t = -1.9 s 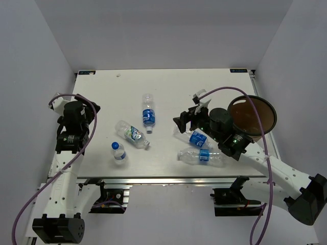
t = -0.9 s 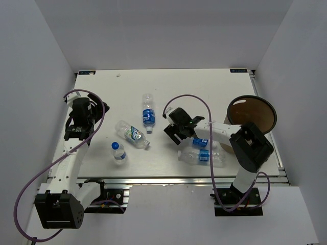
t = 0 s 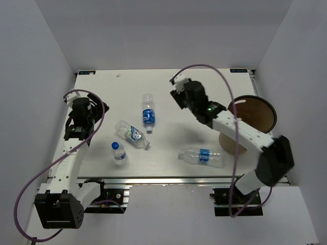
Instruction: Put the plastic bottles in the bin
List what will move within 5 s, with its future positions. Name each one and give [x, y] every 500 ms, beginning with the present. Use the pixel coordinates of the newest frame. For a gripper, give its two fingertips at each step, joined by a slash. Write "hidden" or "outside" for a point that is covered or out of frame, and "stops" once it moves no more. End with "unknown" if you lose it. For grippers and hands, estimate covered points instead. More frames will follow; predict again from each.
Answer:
clear bottle with dark blue label: hidden [248, 91] [241, 117] [242, 119] [238, 121] [236, 122] hidden [236, 122] stops
clear bottle with light blue label: [202, 157] [202, 157] [202, 157] [202, 157] [208, 157] [209, 154] [211, 111] [237, 106] hidden hidden hidden
robot's left gripper: [92, 115]/[104, 104] [93, 115]/[106, 104] [94, 116]/[106, 104] [95, 117]/[106, 105] [95, 117]/[107, 105] [94, 117]/[106, 105] [92, 117]/[104, 105] [99, 115]/[111, 104] [126, 102]/[140, 98] [140, 106]/[155, 105] [147, 105]/[156, 105]
robot's right gripper: [180, 96]/[189, 90] [251, 61]/[266, 64] [213, 86]/[233, 77] [180, 143]/[188, 129] [186, 160]/[193, 147] [189, 149]/[192, 144] [192, 84]/[199, 79] [256, 68]/[266, 69] [245, 79]/[268, 83] [225, 79]/[247, 79] [214, 81]/[234, 79]

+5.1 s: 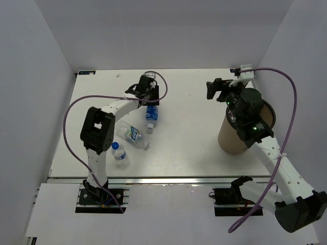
white-capped bottle with blue label: [152, 112] [171, 108] [174, 111] [189, 103] [252, 77] hidden [252, 126] [252, 126] hidden hidden [254, 126]
blue-capped Pepsi bottle: [119, 153] [119, 153] [119, 153] [119, 153] [119, 153] [119, 153] [119, 153] [120, 152] [125, 147] [144, 134] [162, 119]
robot's left gripper: [150, 103]/[159, 103] [174, 100]/[181, 106] [178, 103]/[185, 110] [171, 99]/[184, 109] [147, 93]/[164, 94] [136, 105]/[153, 102] [117, 114]/[134, 108] [107, 150]/[124, 145] [115, 150]/[125, 148] [138, 133]/[146, 132] [147, 127]/[155, 128]
robot's right gripper: [208, 82]/[226, 80] [186, 87]/[199, 84] [178, 96]/[187, 93] [187, 86]/[197, 84] [262, 48]/[283, 53] [262, 87]/[281, 91] [234, 84]/[257, 82] [198, 97]/[213, 86] [193, 103]/[206, 91] [171, 139]/[169, 120] [149, 138]/[148, 128]

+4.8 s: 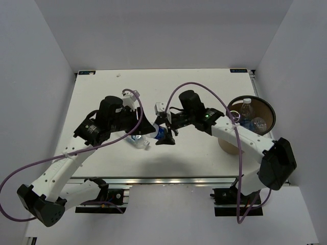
blue-capped Pepsi bottle: [154, 131] [172, 106] [238, 78] [243, 102] [242, 115] [242, 115] [242, 112] stops
clear bottle with green and blue label: [132, 135] [132, 135] [132, 135] [132, 135] [132, 135] [137, 134] [160, 130] [169, 129] [167, 128] [166, 125] [175, 112]
robot's left gripper: [148, 129]/[155, 129] [136, 121]/[151, 119] [125, 118]/[141, 112] [117, 131]/[131, 123] [119, 134]/[132, 126] [129, 130]/[138, 125] [169, 122]/[175, 130] [170, 120]/[175, 129] [168, 120]/[173, 129] [167, 117]/[173, 125] [161, 106]/[173, 119]
robot's right gripper: [155, 143]/[152, 126] [158, 117]/[162, 109] [228, 75]/[241, 73] [234, 94]/[252, 96] [229, 93]/[248, 91] [206, 101]/[218, 94] [182, 108]/[190, 102] [173, 109]/[180, 105] [165, 115]/[173, 111] [163, 117]/[171, 114] [176, 102]/[187, 98]

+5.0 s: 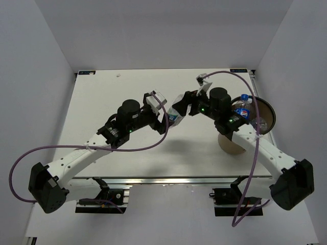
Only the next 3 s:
blue-capped Pepsi bottle: [243, 111] [242, 111] [242, 111] [240, 110] [237, 107] stops
clear bottle with green and blue label: [175, 112] hidden hidden hidden hidden [256, 111] [257, 109]
robot's left gripper: [162, 107]/[174, 120] [150, 95]/[167, 98] [142, 101]/[158, 101] [140, 104]/[155, 103] [139, 104]/[155, 103] [140, 100]/[155, 99] [122, 107]/[138, 101]
robot's right gripper: [173, 105]/[184, 101] [258, 57]/[281, 61] [267, 80]/[288, 87] [259, 96]/[276, 101] [257, 101]/[273, 108] [255, 83]/[277, 90] [189, 95]/[205, 89]

